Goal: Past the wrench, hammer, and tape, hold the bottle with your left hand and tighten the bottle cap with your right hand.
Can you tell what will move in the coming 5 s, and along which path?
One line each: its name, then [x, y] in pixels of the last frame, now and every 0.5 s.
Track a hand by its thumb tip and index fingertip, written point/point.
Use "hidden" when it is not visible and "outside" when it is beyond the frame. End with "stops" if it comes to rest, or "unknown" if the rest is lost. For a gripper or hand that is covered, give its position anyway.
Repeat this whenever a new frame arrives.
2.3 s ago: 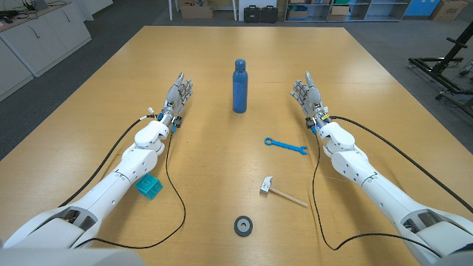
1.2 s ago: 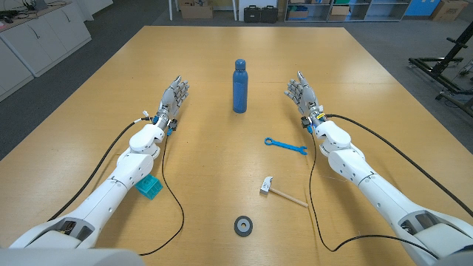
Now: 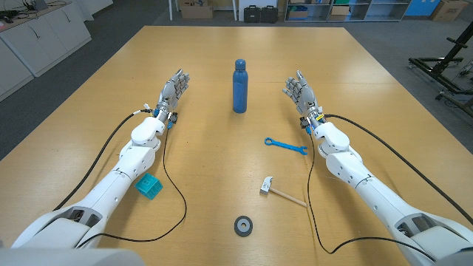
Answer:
left robot hand: [181, 69]/[188, 75] [193, 73]/[194, 73] [204, 77]/[201, 73] [212, 80]/[208, 73] [219, 83]/[215, 75] [225, 85]/[222, 76] [232, 86]/[228, 78] [239, 87]/[233, 80] [245, 87]/[237, 81] [248, 88]/[240, 82] [251, 89]/[242, 83]
right robot hand: [298, 70]/[288, 78] [299, 69]/[290, 77] [300, 69]/[292, 76] [301, 69]/[293, 75] [302, 68]/[294, 75] [303, 68]/[296, 75] [304, 69]/[297, 76] [305, 69]/[298, 77] stops

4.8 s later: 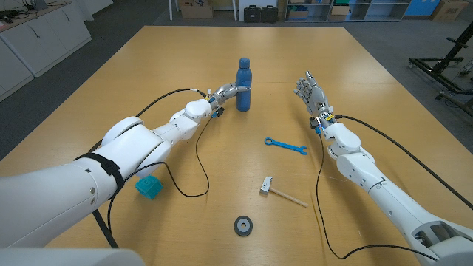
blue water bottle: [244, 85] [245, 85] [247, 85] [248, 85] [247, 84] [244, 81] [240, 78] [234, 76] [226, 75] [220, 75] [214, 76]
left robot hand: [251, 89]/[242, 83] [252, 90]/[243, 84] [255, 90]/[245, 85] [256, 90]/[246, 85] [254, 88]/[244, 82] [251, 86]/[241, 78] [246, 84]/[236, 76] [240, 83]/[229, 73] [233, 81]/[222, 74] [227, 82]/[216, 73] [221, 84]/[209, 71]
right robot hand: [307, 72]/[300, 78] [308, 72]/[301, 79] [309, 73]/[302, 79] [309, 73]/[302, 80] [309, 73]/[302, 79] [308, 72]/[301, 79] [307, 71]/[299, 78] [307, 70]/[299, 77] [306, 70]/[298, 77] [304, 69]/[296, 75] [300, 65]/[292, 71]

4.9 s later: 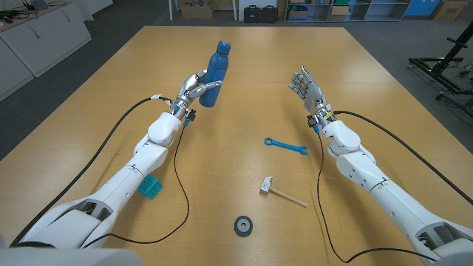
blue water bottle: [215, 75] [210, 77] [208, 79] [209, 81] [212, 84] [217, 85] [220, 87] [222, 87] [222, 86] stops
left robot hand: [222, 83]/[211, 71] [218, 86]/[206, 72] [215, 89]/[204, 73] [215, 92]/[205, 75] [219, 95]/[208, 77] [222, 96]/[212, 77] [226, 98]/[216, 78] [228, 98]/[217, 78] [228, 98]/[219, 78] stops
right robot hand: [302, 66]/[294, 73] [294, 62]/[287, 66] [284, 68]/[283, 58] [281, 62]/[280, 51] [275, 56]/[276, 45] [266, 53]/[268, 40] [257, 53]/[258, 38] [250, 54]/[250, 39] [247, 59]/[248, 44] [245, 62]/[246, 48] [244, 64]/[245, 50]

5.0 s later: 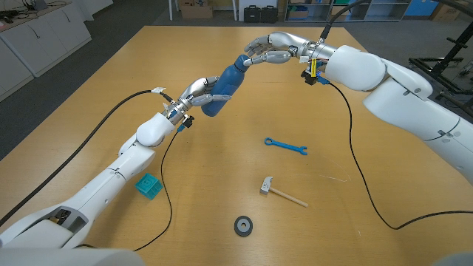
right robot hand: [244, 64]/[245, 50] [243, 65]/[243, 52] [242, 66]/[244, 54] [243, 66]/[245, 54] [244, 67]/[248, 55] [243, 67]/[249, 57] [242, 66]/[249, 58] [242, 64]/[250, 60] [245, 63]/[253, 59] [249, 63]/[257, 57] [252, 62]/[260, 54]

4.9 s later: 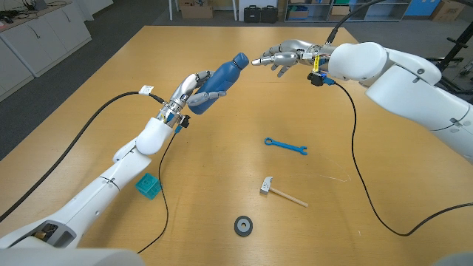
right robot hand: [252, 63]/[261, 56] [253, 60]/[259, 46] [251, 52]/[255, 35] [247, 54]/[249, 38] [244, 57]/[244, 42] [244, 61]/[243, 46] [243, 62]/[244, 47] [243, 64]/[244, 49] [244, 64]/[246, 50] [244, 62]/[247, 51] [244, 62]/[249, 53]

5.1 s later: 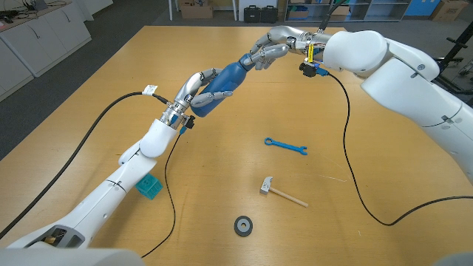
left robot hand: [233, 93]/[223, 70] [231, 93]/[223, 69] [232, 93]/[224, 70] [233, 94]/[225, 70] [234, 94]/[226, 70] [234, 93]/[226, 69] [232, 91]/[225, 69] [231, 88]/[224, 68] [228, 85]/[223, 66] stops
right robot hand: [245, 62]/[249, 53] [244, 62]/[251, 55] [244, 60]/[253, 60] [244, 58]/[256, 64] [245, 54]/[258, 67] [246, 40]/[260, 67] [252, 40]/[265, 49] [256, 42]/[267, 34] [252, 47]/[256, 36] [248, 50]/[249, 37] [246, 51]/[245, 42]

